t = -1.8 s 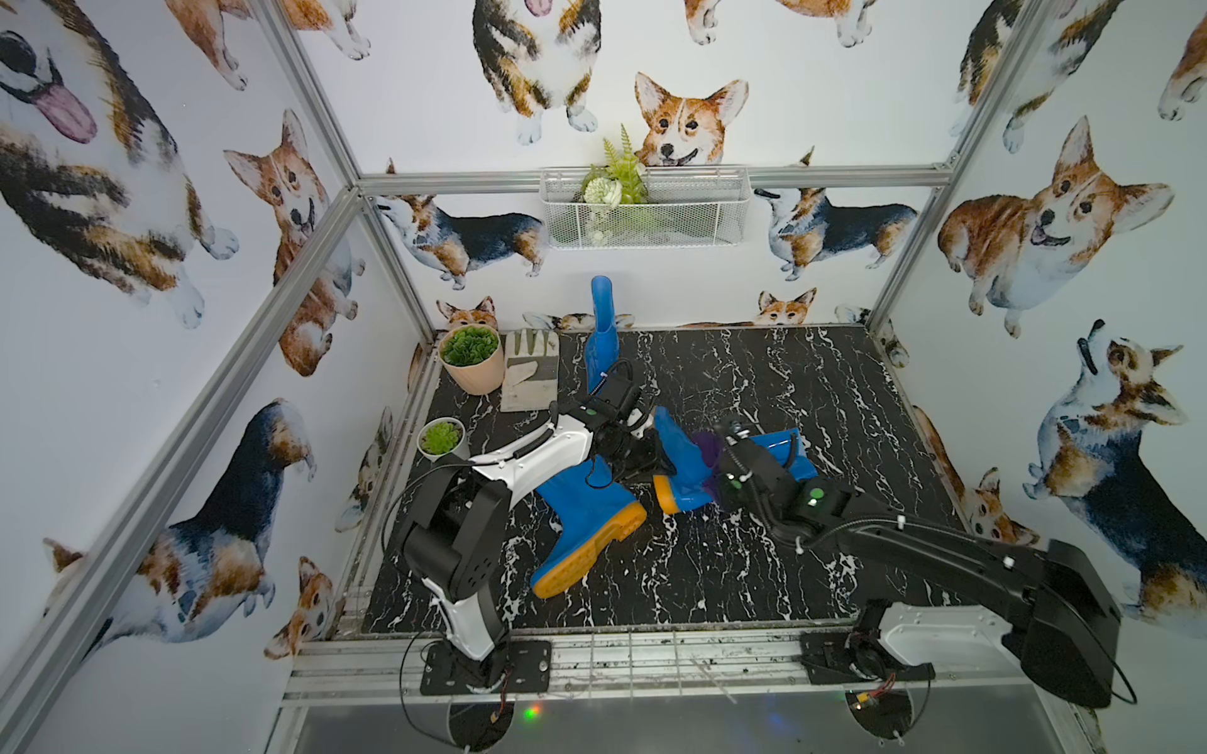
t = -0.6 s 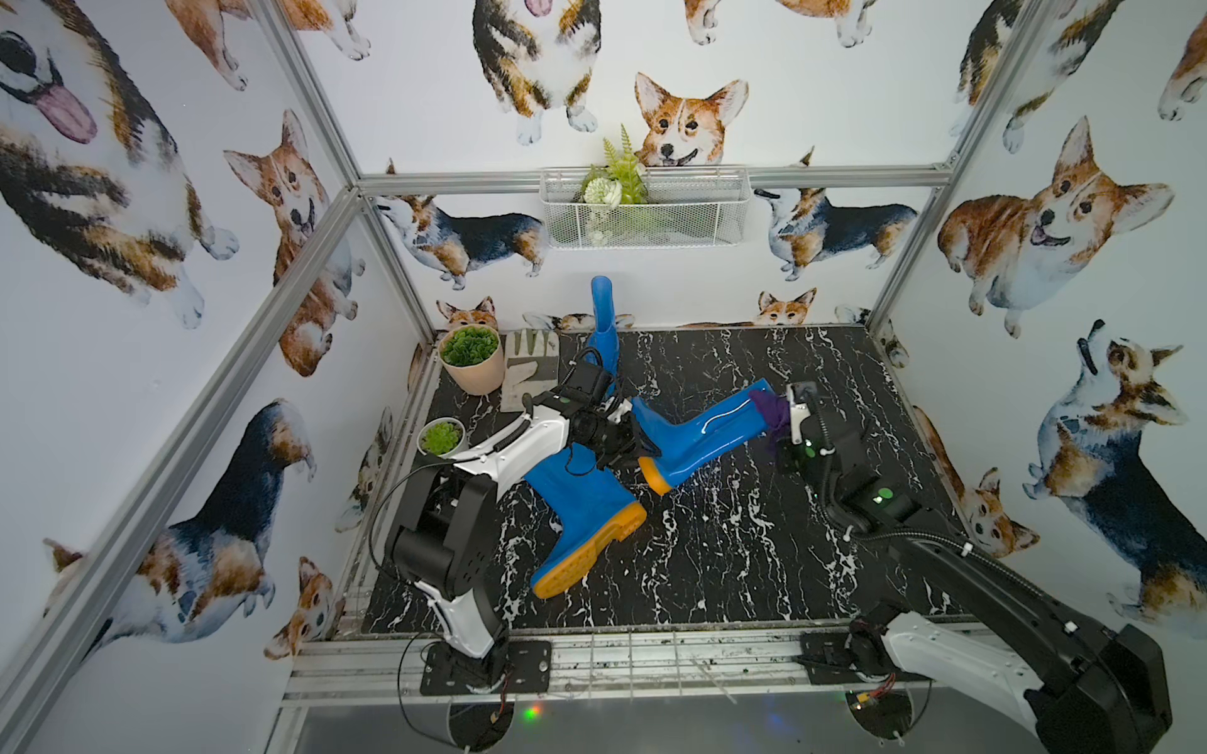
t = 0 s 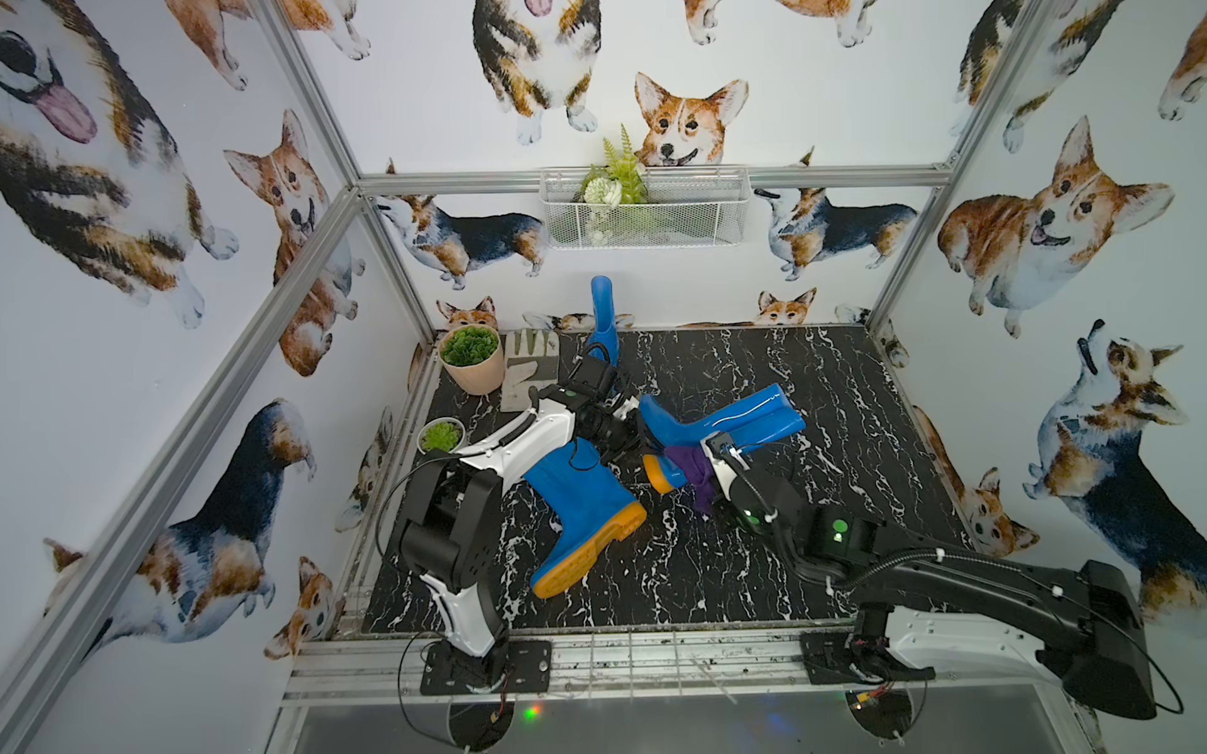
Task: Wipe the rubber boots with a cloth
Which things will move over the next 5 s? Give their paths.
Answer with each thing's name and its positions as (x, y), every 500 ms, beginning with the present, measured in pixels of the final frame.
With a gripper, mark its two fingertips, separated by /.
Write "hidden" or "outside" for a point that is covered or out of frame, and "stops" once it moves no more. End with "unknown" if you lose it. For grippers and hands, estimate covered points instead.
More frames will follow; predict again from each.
blue rubber boot with orange sole: (713, 434) (726, 467) (732, 520) (733, 520) (732, 520) (730, 526) (730, 526) (729, 528) (728, 532) (730, 538) (738, 539)
purple cloth: (696, 473) (888, 430) (783, 464) (732, 448) (719, 481) (726, 451) (723, 500) (724, 489) (722, 476) (704, 483) (760, 447)
left gripper: (649, 456)/(662, 447) (662, 481)/(677, 473) (675, 494)/(688, 477) (678, 517)/(690, 493) (677, 524)/(688, 498) (675, 526)/(688, 498) (672, 529)/(685, 503) (671, 532)/(685, 505) (672, 534)/(685, 508) (672, 534)/(686, 508) (680, 530)/(695, 504)
right gripper: (703, 486)/(711, 471) (881, 441)/(892, 430) (792, 464)/(798, 449) (736, 446)/(741, 434) (720, 481)/(726, 467) (728, 449)/(734, 435) (726, 507)/(732, 494) (726, 490)/(732, 476) (722, 471)/(727, 458) (698, 475)/(705, 462) (766, 443)/(772, 429)

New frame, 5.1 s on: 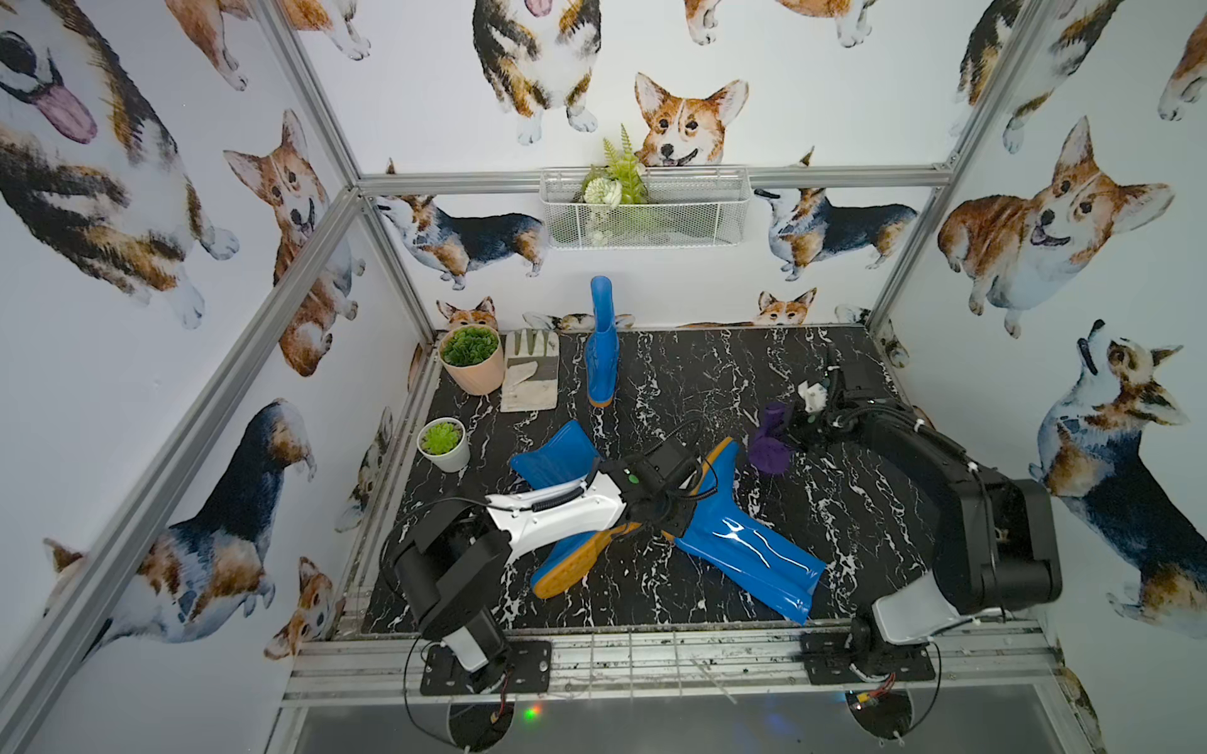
blue rubber boot with orange sole: (739, 539) (739, 539) (739, 539) (745, 523) (760, 475) (776, 427) (754, 451) (721, 476) (735, 504) (754, 532) (758, 533)
purple cloth: (769, 441) (807, 473) (805, 480) (815, 472) (850, 436) (884, 400) (853, 433) (827, 494) (816, 492) (808, 460) (815, 487)
left gripper: (681, 530)/(696, 503) (745, 554)/(760, 532) (825, 587)/(834, 567) (871, 580)/(877, 561) (847, 495)/(858, 473) (824, 409)/(840, 385) (724, 432)/(741, 402) (664, 459)/(677, 427) (727, 498)/(738, 470) (714, 508)/(729, 489) (654, 545)/(673, 529)
right gripper: (777, 437)/(783, 424) (813, 473)/(818, 458) (811, 481)/(817, 466) (819, 476)/(827, 461) (848, 447)/(858, 431) (877, 417)/(888, 402) (851, 440)/(860, 426) (827, 484)/(836, 473) (810, 477)/(819, 466) (805, 451)/(811, 438) (817, 486)/(823, 473)

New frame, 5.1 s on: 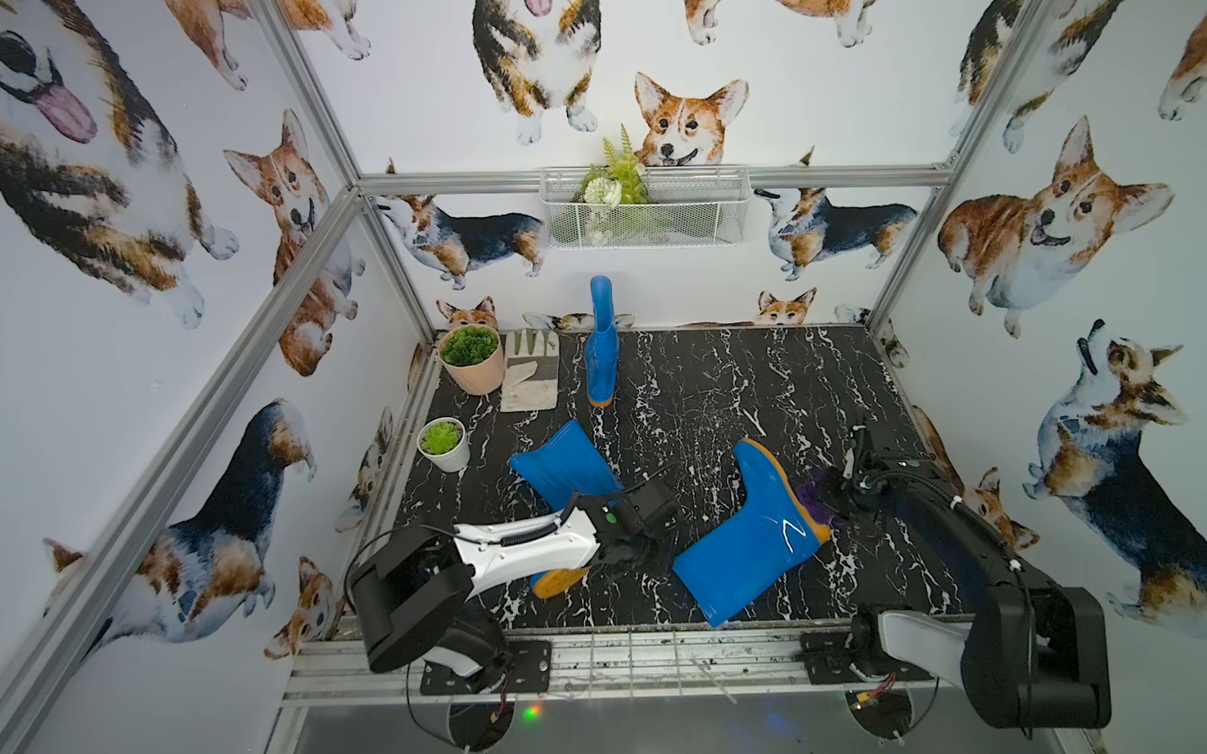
blue rubber boot with orange sole: (758, 533) (760, 535) (751, 515) (747, 507) (747, 507) (747, 507) (747, 507) (747, 507) (745, 507) (745, 506) (743, 497)
purple cloth: (817, 496) (817, 507) (818, 498) (799, 478) (743, 473) (686, 483) (779, 471) (707, 483) (800, 473) (809, 502) (750, 492)
left gripper: (647, 564)/(666, 549) (690, 586)/(702, 571) (678, 519)/(692, 505) (664, 509)/(676, 494) stops
right gripper: (820, 498)/(826, 484) (818, 507)/(824, 494) (825, 498)/(831, 484) (805, 475)/(811, 462) (743, 468)/(751, 458) (681, 473)/(690, 467) (773, 460)/(783, 452) (696, 471)/(707, 466) (797, 470)/(805, 458) (800, 489)/(809, 480) (743, 481)/(753, 473)

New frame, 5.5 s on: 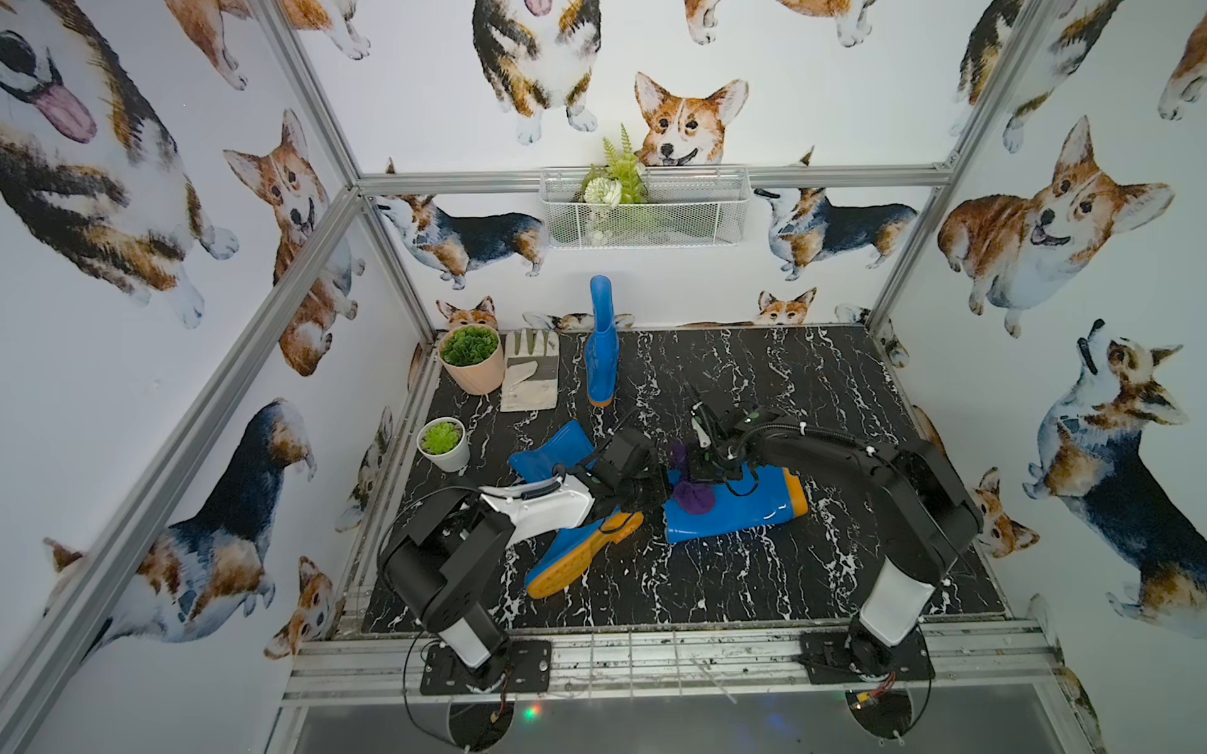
blue rubber boot with orange sole: (741, 488) (740, 487) (740, 487) (741, 484) (741, 484) (739, 483) (736, 478) (736, 480) (736, 478) (736, 464) (725, 443)
purple cloth: (692, 483) (738, 470) (698, 485) (702, 490) (777, 484) (696, 496) (776, 485) (771, 493) (759, 493) (707, 487) (724, 471)
left gripper: (660, 501)/(673, 486) (661, 500)/(674, 485) (660, 499)/(672, 484) (660, 492)/(673, 477) (662, 490)/(675, 477) (660, 488)/(673, 475) (662, 477)/(675, 462) (662, 485)/(675, 472) (669, 496)/(682, 484) (664, 478)/(677, 466) (677, 463)/(693, 449)
right gripper: (686, 473)/(698, 466) (735, 463)/(745, 454) (692, 478)/(702, 469) (700, 484)/(707, 471) (775, 479)/(783, 466) (694, 490)/(702, 477) (777, 479)/(785, 466) (770, 489)/(777, 476) (757, 491)/(765, 478) (707, 496)/(714, 481) (722, 489)/(731, 476)

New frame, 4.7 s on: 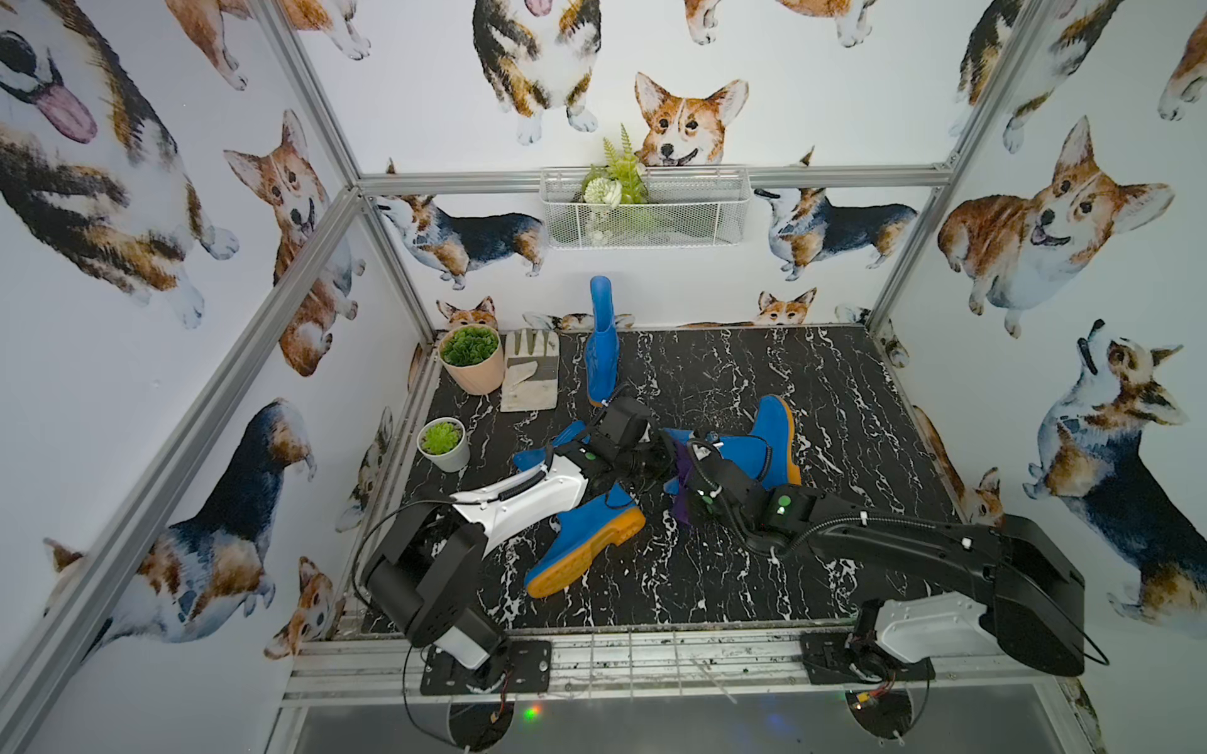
blue rubber boot with orange sole: (736, 458) (722, 434) (715, 425) (712, 423) (711, 420) (718, 446) (697, 470) (698, 473) (709, 474) (713, 477) (718, 481)
purple cloth: (686, 484) (731, 474) (709, 462) (733, 444) (753, 431) (803, 411) (779, 412) (737, 437) (743, 440) (747, 426) (748, 413)
left gripper: (662, 471)/(675, 458) (682, 453)/(698, 437) (684, 438)/(701, 421) (684, 435)/(700, 418) (694, 430)/(710, 415) (708, 458)/(722, 447) (655, 489)/(668, 480) (630, 488)/(645, 477) (638, 487)/(652, 477) (640, 494)/(653, 484) (644, 501)/(658, 490)
right gripper: (686, 498)/(694, 483) (733, 494)/(742, 481) (714, 485)/(723, 472) (732, 469)/(743, 457) (750, 457)/(762, 445) (799, 439)/(812, 427) (773, 428)/(785, 416) (728, 434)/(741, 426) (732, 428)/(745, 423) (737, 414)/(750, 410) (740, 403)/(753, 399)

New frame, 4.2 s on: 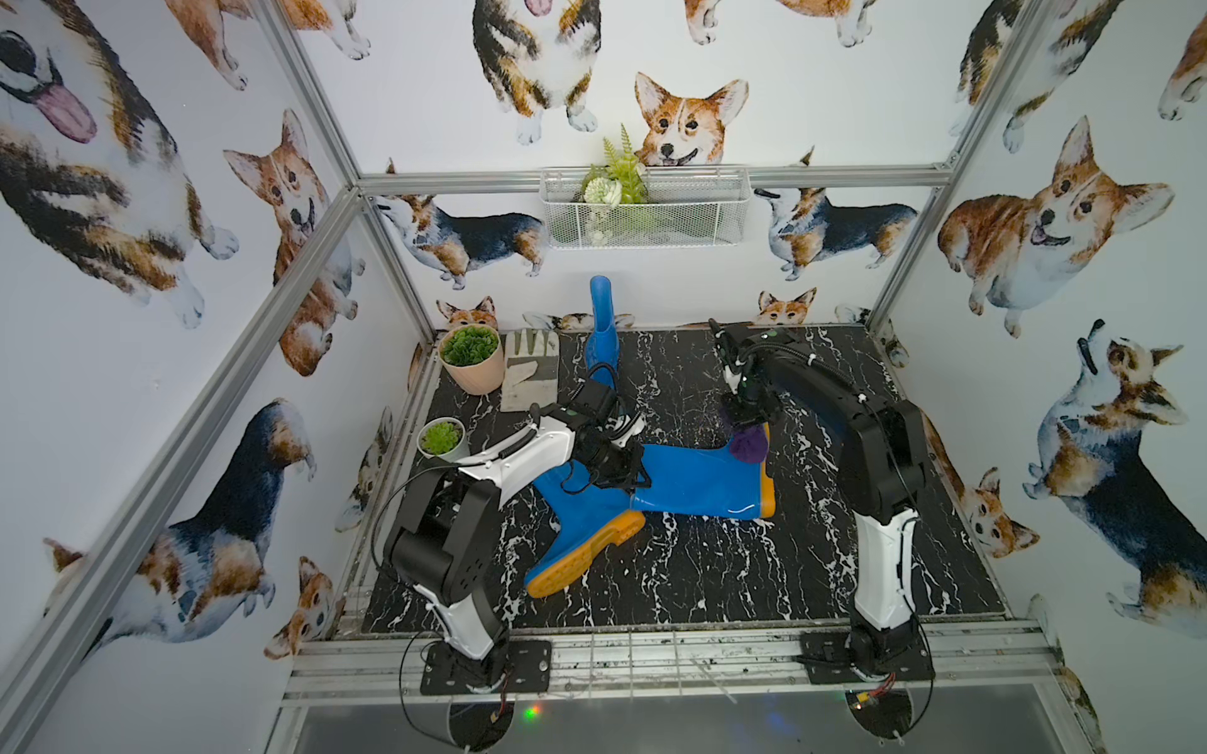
blue rubber boot with orange sole: (709, 475) (715, 479) (721, 482) (724, 487) (728, 484) (730, 481) (728, 478) (725, 474) (722, 469) (715, 460) (711, 448)
purple cloth: (747, 434) (748, 420) (748, 407) (753, 429) (757, 483) (765, 479) (784, 468) (806, 471) (828, 475) (813, 500) (805, 507)
left gripper: (637, 490)/(651, 481) (642, 497)/(655, 486) (646, 503)/(659, 492) (649, 510)/(663, 499) (652, 503)/(667, 491) (654, 496)/(670, 484) (653, 489)/(668, 477) (651, 477)/(666, 466) (649, 466)/(664, 454) (648, 456)/(663, 446) (654, 440)/(669, 431)
right gripper: (736, 420)/(749, 417) (738, 409)/(752, 406) (741, 399)/(755, 395) (749, 419)/(761, 415) (752, 470)/(763, 464) (761, 468)/(772, 461) (781, 458)/(791, 450) (804, 462)/(813, 452) (826, 466)/(834, 454) (820, 467)/(827, 446) (769, 480)/(775, 452)

